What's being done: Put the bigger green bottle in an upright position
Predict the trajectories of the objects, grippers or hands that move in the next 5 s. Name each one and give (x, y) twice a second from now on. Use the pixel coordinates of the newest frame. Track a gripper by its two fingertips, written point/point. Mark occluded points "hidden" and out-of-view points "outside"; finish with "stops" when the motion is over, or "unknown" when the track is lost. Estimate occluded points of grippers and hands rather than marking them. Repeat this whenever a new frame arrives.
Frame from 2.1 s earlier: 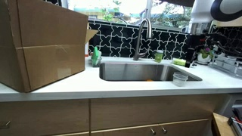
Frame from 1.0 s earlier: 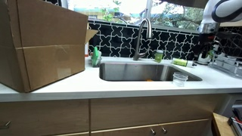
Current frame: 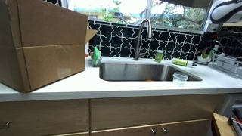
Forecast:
tall green bottle with white cap: (182, 62) (182, 62) (182, 62) (182, 62) (182, 62) (182, 62) (182, 62) (184, 62) (186, 61) (187, 58) (188, 56)
gripper: (207, 55)/(199, 56) (202, 53)/(197, 56) (200, 53)/(196, 57) (196, 54)/(192, 57) (191, 56)/(188, 59) (189, 60)/(186, 63) (188, 63)/(186, 66) (190, 64)/(188, 65) (194, 64)/(192, 63) (193, 64)/(191, 63) (196, 59)/(193, 56)

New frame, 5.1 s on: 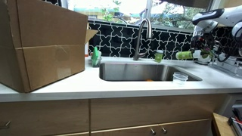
tall green bottle with white cap: (188, 55) (185, 57) (185, 59) (184, 62) (182, 62) (182, 62) (182, 62) (182, 62) (182, 62) (185, 60) (187, 58)
gripper: (196, 58)/(193, 54) (191, 60)/(187, 55) (193, 61)/(188, 58) (191, 64)/(187, 63) (189, 64)/(186, 64) (192, 56)/(189, 56) (191, 54)/(189, 55) (186, 56)/(185, 58) (185, 61)/(183, 61) (186, 64)/(183, 64) (191, 62)/(189, 63)

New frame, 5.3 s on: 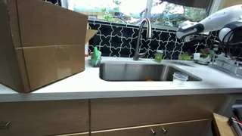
tall green bottle with white cap: (189, 57) (186, 55) (186, 54) (184, 53) (181, 52) (177, 51) (176, 51) (174, 51) (174, 52) (175, 54) (175, 55)
gripper: (194, 56)/(193, 59) (190, 53)/(190, 56) (191, 52)/(191, 55) (187, 50)/(189, 53) (183, 47)/(186, 50) (177, 47)/(182, 49) (176, 48)/(182, 49) (173, 48)/(178, 49) (172, 49)/(177, 50) (174, 50)/(179, 51) (174, 51)/(181, 52)

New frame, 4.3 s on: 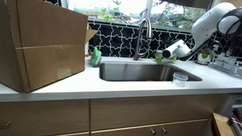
gripper: (173, 49)/(178, 50) (174, 51)/(180, 51) (173, 50)/(182, 51) (174, 48)/(183, 50) (177, 45)/(186, 47) (179, 42)/(188, 44) (180, 41)/(189, 44) (179, 41)/(187, 44) (179, 38)/(187, 42) (182, 38)/(188, 43) (191, 32)/(193, 38)

